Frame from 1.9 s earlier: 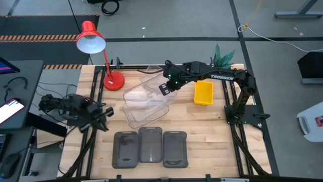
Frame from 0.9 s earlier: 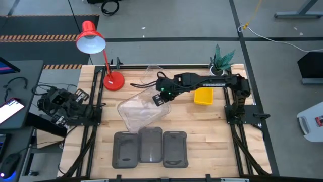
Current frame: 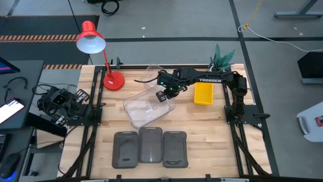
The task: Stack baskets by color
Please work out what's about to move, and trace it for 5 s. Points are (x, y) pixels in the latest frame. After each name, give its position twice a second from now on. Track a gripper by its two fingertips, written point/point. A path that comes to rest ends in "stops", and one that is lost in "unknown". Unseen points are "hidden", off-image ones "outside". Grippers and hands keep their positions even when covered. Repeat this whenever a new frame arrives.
robot's left gripper: (69, 115)/(68, 116) (70, 115)/(69, 116) (87, 115)/(86, 116) (110, 112)/(109, 113) (112, 113)/(111, 114) stops
robot's right gripper: (167, 98)/(167, 98) (169, 99)/(169, 99) (167, 99)/(170, 98) (164, 97)/(167, 96) (163, 95)/(169, 93) (169, 88)/(174, 85) (179, 75)/(184, 71) (180, 75)/(184, 71) (181, 78)/(184, 75) (182, 79)/(183, 78) (182, 78)/(183, 78)

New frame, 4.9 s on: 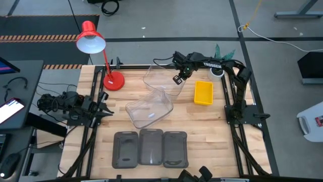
clear plastic container: (164, 81) (161, 75) (157, 73) (152, 89) (148, 102) (151, 104) (153, 106) (155, 108) stops
robot's left gripper: (113, 113)/(112, 115) (112, 113)/(112, 114) (111, 112)/(111, 113) (110, 112)/(110, 113) (109, 111)/(108, 112) (109, 110)/(108, 112) (109, 110)/(108, 112) (110, 111)/(110, 113) (116, 111)/(115, 112) (118, 109)/(118, 109) (128, 117)/(128, 117)
robot's right gripper: (183, 79)/(183, 78) (181, 72)/(181, 72) (176, 66)/(176, 66) (166, 73)/(166, 73) (163, 85)/(163, 84) (167, 90)/(167, 89) (168, 91)/(168, 90) (168, 91)/(169, 88) (169, 86)/(171, 83) (169, 82)/(170, 78) (173, 93)/(174, 89)

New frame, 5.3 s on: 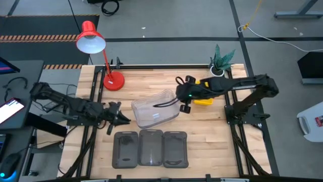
dark gray tray: (151, 148) (151, 148) (151, 148) (151, 148) (151, 148) (151, 148) (150, 147) (149, 146) (149, 146) (148, 148) (139, 149)
robot's left gripper: (131, 122)/(130, 124) (132, 132)/(131, 136) (136, 140)/(135, 144) (141, 148)/(140, 153) (145, 159)/(145, 167) (150, 162)/(151, 170) (151, 161)/(151, 167) (151, 163)/(151, 164) (150, 165)/(150, 166) (147, 169)/(147, 169) (134, 169)/(134, 169)
robot's right gripper: (177, 97)/(178, 94) (179, 96)/(180, 93) (173, 94)/(174, 91) (172, 103)/(173, 100) (176, 110)/(177, 106) (178, 114)/(179, 111) stops

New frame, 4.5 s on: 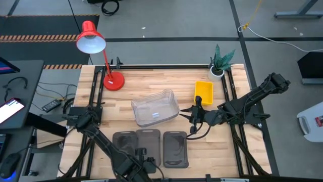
dark gray tray: (148, 148) (139, 149) (129, 151) (122, 152) (122, 153) (122, 148) (123, 143) stops
robot's left gripper: (147, 169)/(147, 169) (134, 169)/(134, 169) (123, 168)/(123, 168) (123, 173)/(123, 174) (121, 168)/(122, 173) (125, 163)/(126, 170) (128, 153)/(130, 160) (153, 155)/(155, 162) (163, 147)/(166, 153) (177, 158)/(177, 167) (180, 169)/(180, 176)
robot's right gripper: (180, 114)/(180, 111) (180, 115)/(180, 112) (180, 115)/(180, 112) (180, 115)/(180, 112) (180, 115)/(180, 112) (180, 116)/(180, 113) (180, 116)/(180, 113) (180, 116)/(181, 113) (184, 116)/(185, 113) (186, 118)/(186, 115) (190, 114)/(191, 112)

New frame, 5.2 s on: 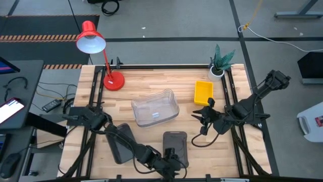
dark gray tray: (175, 150) (175, 150) (167, 148) (155, 146) (139, 143) (131, 145) (114, 139) (118, 142) (120, 143) stops
robot's left gripper: (180, 168)/(180, 175) (177, 166)/(176, 172) (173, 170)/(173, 170) (159, 171)/(159, 171) (141, 163)/(141, 163) (134, 165)/(134, 165) (122, 156)/(122, 156) (127, 161)/(127, 161) (126, 158)/(128, 163) (133, 150)/(135, 156) (135, 139)/(135, 142)

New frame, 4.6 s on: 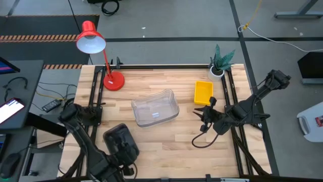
robot's left gripper: (135, 147)/(136, 153) (136, 139)/(136, 141) (145, 137)/(145, 137) (142, 120)/(142, 120) (136, 114)/(136, 114) (131, 105)/(131, 105) (125, 100)/(125, 100) (123, 100)/(123, 100) (125, 104)/(125, 105) stops
robot's right gripper: (193, 112)/(194, 109) (196, 112)/(196, 112) (198, 109)/(198, 109) (198, 112)/(198, 112) (197, 111)/(197, 111) (196, 100)/(196, 100) (196, 96)/(196, 96) (196, 93)/(196, 93) (196, 96)/(196, 96) stops

